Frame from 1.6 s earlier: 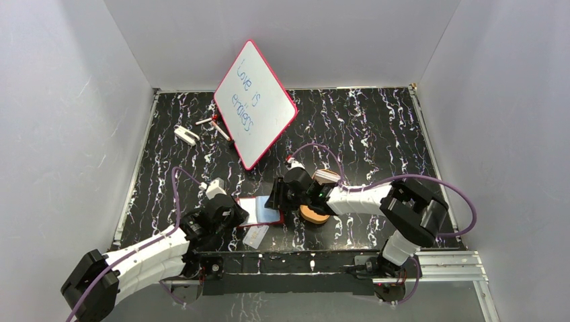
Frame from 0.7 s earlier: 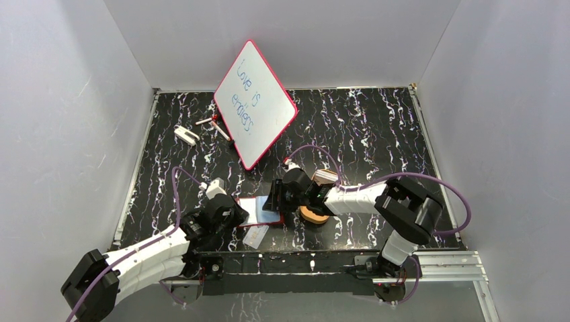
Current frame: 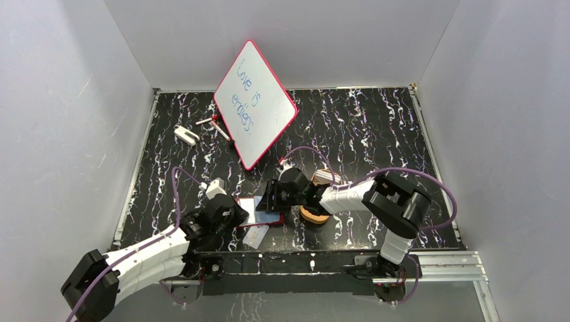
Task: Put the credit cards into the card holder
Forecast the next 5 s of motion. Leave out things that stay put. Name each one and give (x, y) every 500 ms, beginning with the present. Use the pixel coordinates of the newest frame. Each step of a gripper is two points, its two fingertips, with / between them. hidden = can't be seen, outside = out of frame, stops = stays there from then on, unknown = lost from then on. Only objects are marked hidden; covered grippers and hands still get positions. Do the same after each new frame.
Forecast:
robot's right gripper: (256, 209)/(265, 209) (251, 210)/(260, 211) (247, 209)/(255, 210) (245, 208)/(253, 210) (244, 206)/(252, 209) (243, 206)/(251, 209) (242, 203)/(250, 206) (249, 201)/(258, 202) (251, 208)/(260, 209) (247, 206)/(255, 208) (250, 191)/(259, 192)

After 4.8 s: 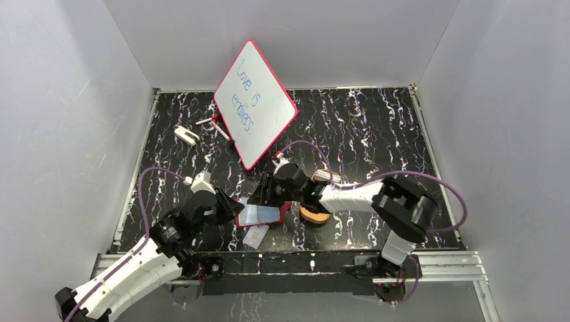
silver credit card: (256, 235) (256, 235) (256, 235) (256, 235) (256, 235) hidden hidden hidden hidden (281, 250) (281, 250)
robot's left gripper: (239, 207)/(243, 205) (243, 217)/(245, 217) (240, 216)/(245, 214) (235, 216)/(245, 211) (239, 229)/(248, 224) (224, 223)/(231, 215) (216, 224)/(221, 215) (215, 224)/(220, 215) (224, 224)/(231, 216) (252, 226)/(259, 223) (260, 233)/(266, 230)
robot's right gripper: (248, 201)/(257, 202) (270, 194)/(279, 194) (299, 194)/(309, 192) (286, 219)/(293, 214) (259, 240)/(266, 234) (246, 234)/(254, 228) (240, 237)/(254, 229) (253, 245)/(265, 238) (275, 257)/(288, 248) (283, 253)/(296, 250) (278, 255)/(291, 255)

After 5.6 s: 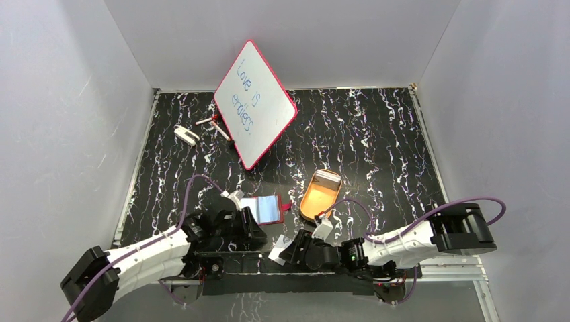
silver credit card: (281, 250) (281, 250) (281, 249) (280, 249) (280, 248) (280, 248) (279, 247) (280, 246) (279, 246) (278, 246) (269, 241)
robot's left gripper: (259, 238)/(266, 236) (262, 240)/(268, 238) (264, 241)/(269, 239) (266, 244)/(271, 242) (267, 247)/(272, 245) (269, 248)/(273, 247) (267, 249)/(271, 248) (269, 250)/(273, 249) (269, 250)/(273, 249) (268, 251)/(272, 250) (256, 230)/(263, 228)
robot's right gripper: (280, 254)/(291, 257) (281, 252)/(290, 255) (278, 252)/(286, 255) (279, 252)/(288, 256) (279, 249)/(285, 252) (278, 249)/(285, 253) (281, 250)/(288, 255) (278, 249)/(284, 254) (280, 250)/(282, 252) (281, 251)/(281, 251) (273, 248)/(273, 248)

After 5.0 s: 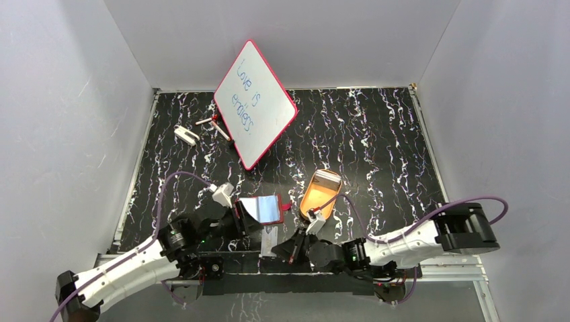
silver credit card: (269, 241) (275, 210) (268, 205) (261, 207) (261, 207) (263, 208) (262, 208) (264, 208) (258, 208) stops
robot's left gripper: (255, 229)/(263, 227) (236, 215)/(252, 209) (243, 201)/(247, 198) (244, 211)/(246, 209) (244, 212)/(245, 211) stops
robot's right gripper: (273, 247)/(273, 247) (283, 206)/(283, 206) (272, 210)/(272, 210) (267, 211)/(267, 211) (266, 211)/(266, 211) (266, 214)/(266, 214) (265, 213)/(265, 213) (265, 211)/(265, 211) (261, 214)/(261, 214) stops

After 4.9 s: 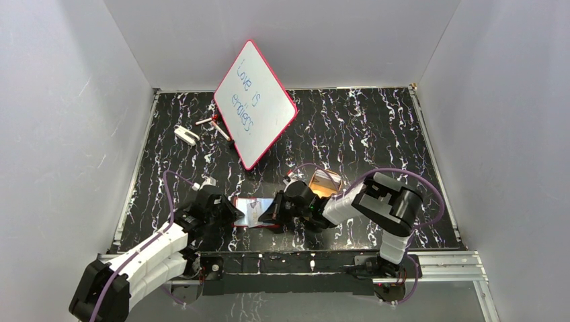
red card holder: (256, 213) (256, 213) (256, 213) (260, 213) (263, 213) (264, 212) (266, 210) stops
robot's left gripper: (242, 214)/(243, 214) (236, 212)/(242, 208) (229, 215)/(238, 209) (236, 214)/(238, 213) (239, 215)/(240, 214) (241, 216)/(244, 213) (243, 216)/(245, 215) (244, 216)/(246, 214) (242, 217)/(245, 215) stops

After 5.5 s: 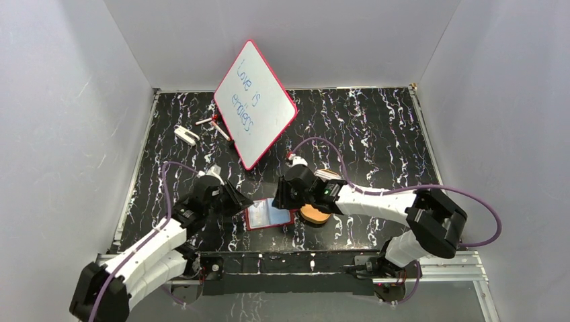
robot's right gripper: (273, 204)/(280, 204) (280, 213)/(286, 213) (271, 213)/(277, 213) (267, 215)/(273, 215) (261, 217)/(267, 216) (268, 206)/(275, 206) (270, 213)/(278, 213) (261, 216)/(268, 216) (270, 208)/(278, 207) (273, 212)/(283, 212) (272, 211)/(284, 211)

